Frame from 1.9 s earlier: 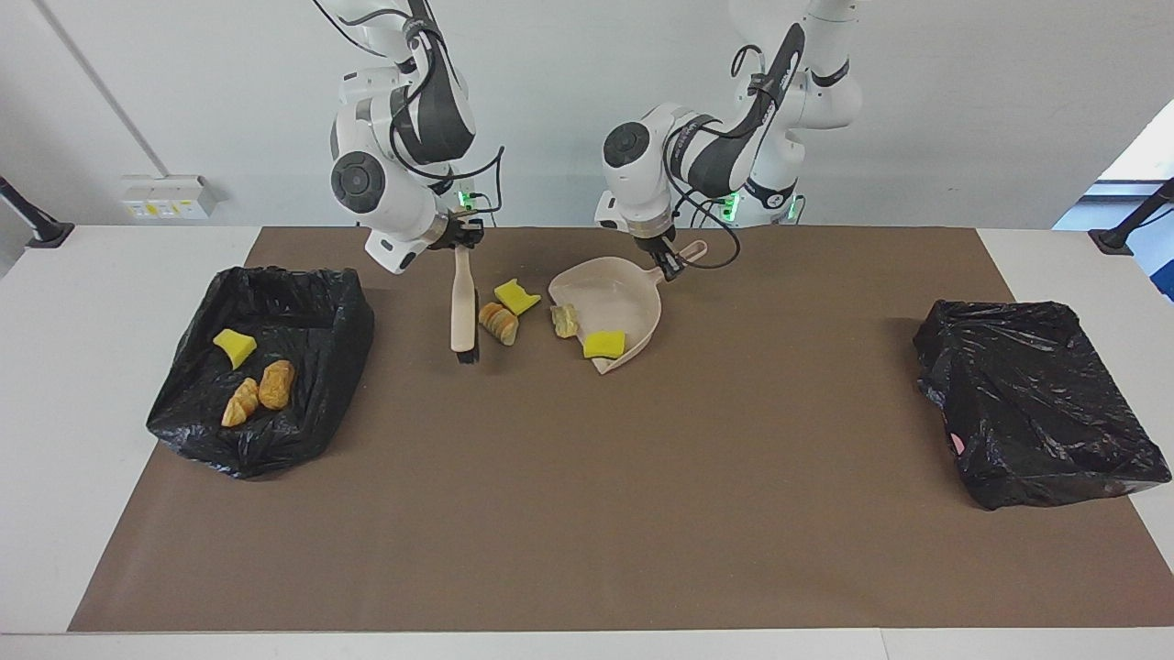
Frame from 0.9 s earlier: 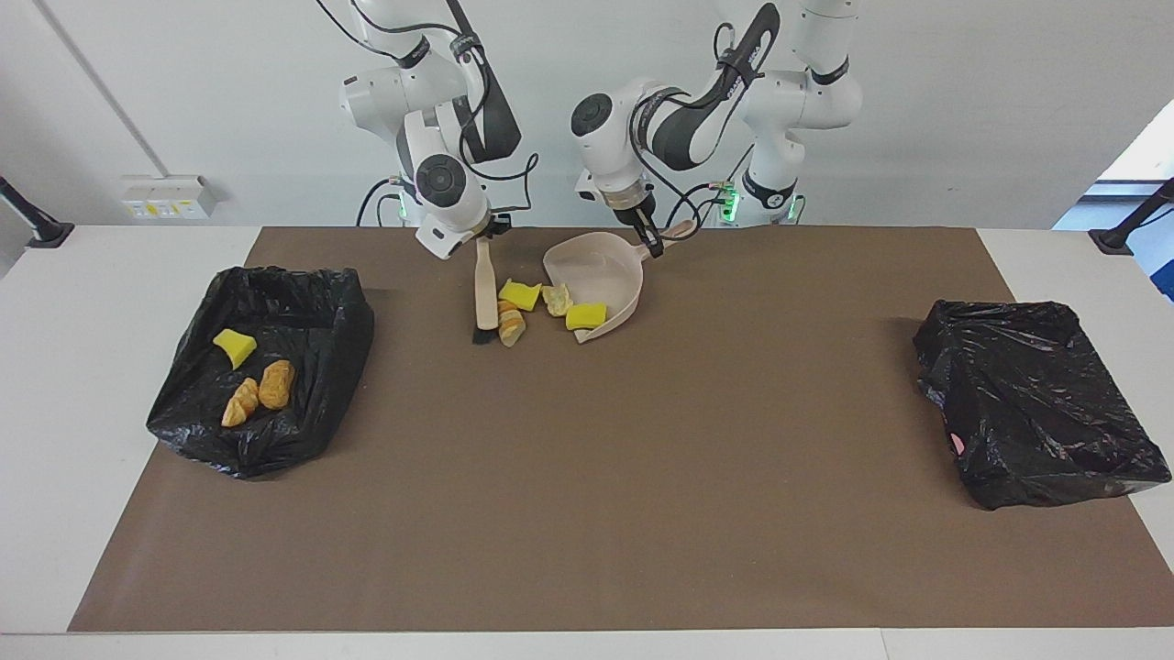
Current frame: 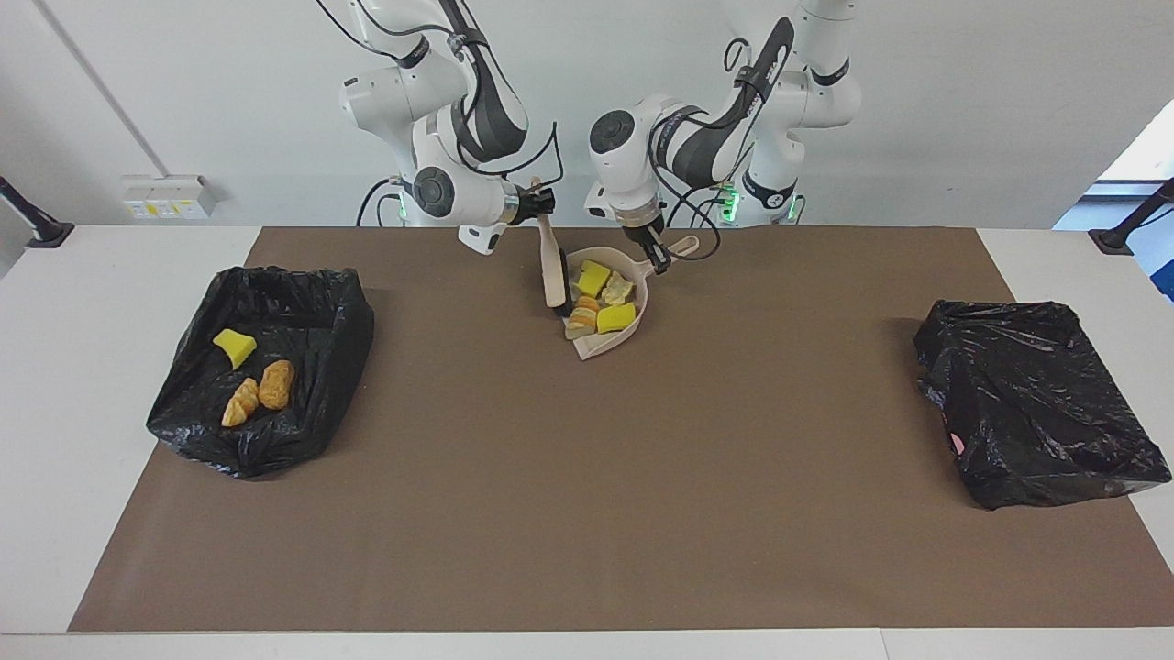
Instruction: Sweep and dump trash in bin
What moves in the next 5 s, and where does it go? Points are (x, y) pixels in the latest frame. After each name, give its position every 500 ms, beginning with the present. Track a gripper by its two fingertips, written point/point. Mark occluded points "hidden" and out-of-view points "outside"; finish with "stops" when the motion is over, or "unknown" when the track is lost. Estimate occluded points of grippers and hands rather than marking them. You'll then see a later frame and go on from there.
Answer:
beige hand brush: (552, 260) (532, 270) (511, 280) (537, 273) (580, 257) (591, 259) stops
beige dustpan: (609, 297) (619, 310) (661, 324) (791, 322) (935, 313) (1047, 323) (1096, 350) (1126, 347) (1144, 326) (1070, 332) (917, 362)
yellow sponge piece: (593, 277) (611, 289) (650, 300) (773, 294) (905, 282) (1015, 290) (1060, 319) (1024, 343) (1027, 354) stops
yellow sponge block: (616, 317) (626, 332) (667, 348) (806, 346) (958, 338) (1069, 349) (1098, 377) (1093, 389) (1106, 414) stops
striped croissant: (581, 317) (593, 327) (630, 341) (758, 334) (900, 323) (1005, 333) (1035, 361) (976, 361) (978, 361) (978, 361) hidden
pale pastry piece: (616, 290) (633, 303) (674, 317) (808, 312) (951, 301) (1061, 310) (1095, 338) (1043, 373) (1058, 390) stops
robot's left gripper: (653, 263)/(660, 273) (674, 283)/(679, 294) (723, 296)/(728, 308) (860, 282)/(870, 294) (1007, 269)/(1023, 281) (1147, 271)/(1165, 284) outside outside outside outside (989, 307)/(1004, 322)
robot's right gripper: (539, 213)/(550, 209) (520, 224)/(531, 220) (508, 233)/(521, 231) (539, 224)/(552, 224) (582, 213)/(594, 213) (586, 216)/(598, 217) (588, 227)/(600, 227) (587, 228)/(599, 227) (580, 230)/(609, 230) (552, 266)/(598, 266) (480, 299)/(532, 299)

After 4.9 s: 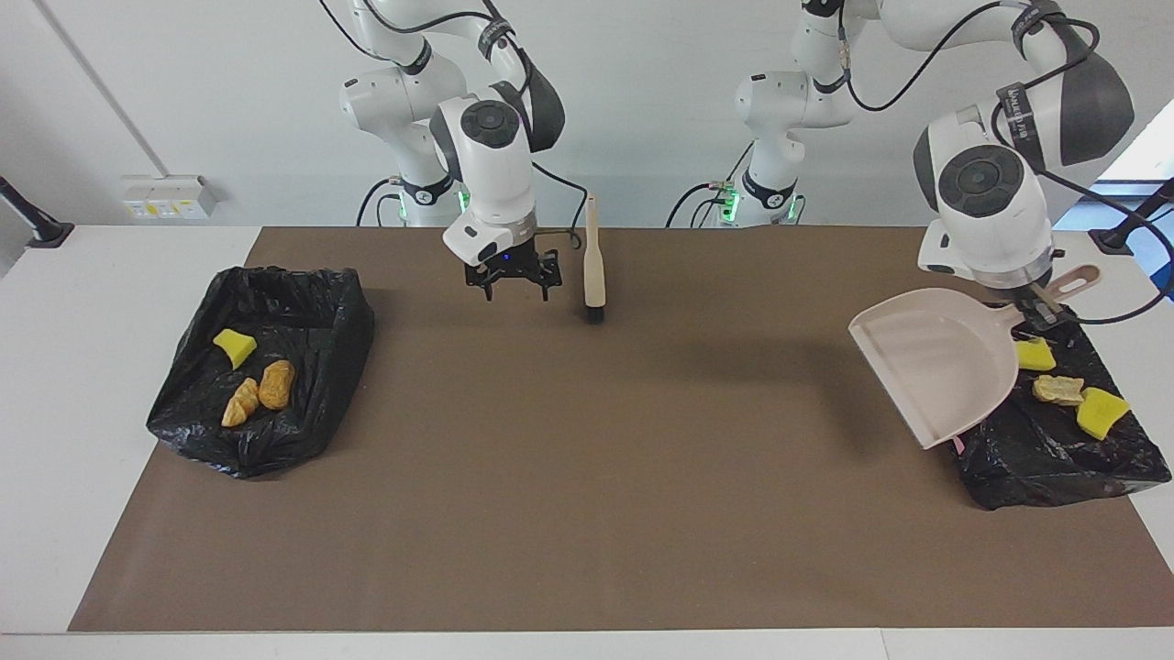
beige dustpan: (947, 356) (790, 388) (705, 410) (651, 422) (615, 431) (603, 433) stops
robot's left gripper: (1023, 302)/(1037, 317) (838, 326)/(853, 337) (726, 339)/(744, 345) (651, 346)/(669, 348) (603, 369)/(620, 369) (595, 367)/(611, 367) (585, 365)/(622, 366) (618, 359)/(673, 358) (700, 335)/(760, 336) (812, 280)/(876, 282) (896, 254)/(965, 257)
robot's right gripper: (494, 297)/(545, 297) (424, 282)/(482, 286) (352, 258)/(414, 265) (300, 223)/(364, 233) (235, 206)/(303, 212) (249, 201)/(316, 205) stops

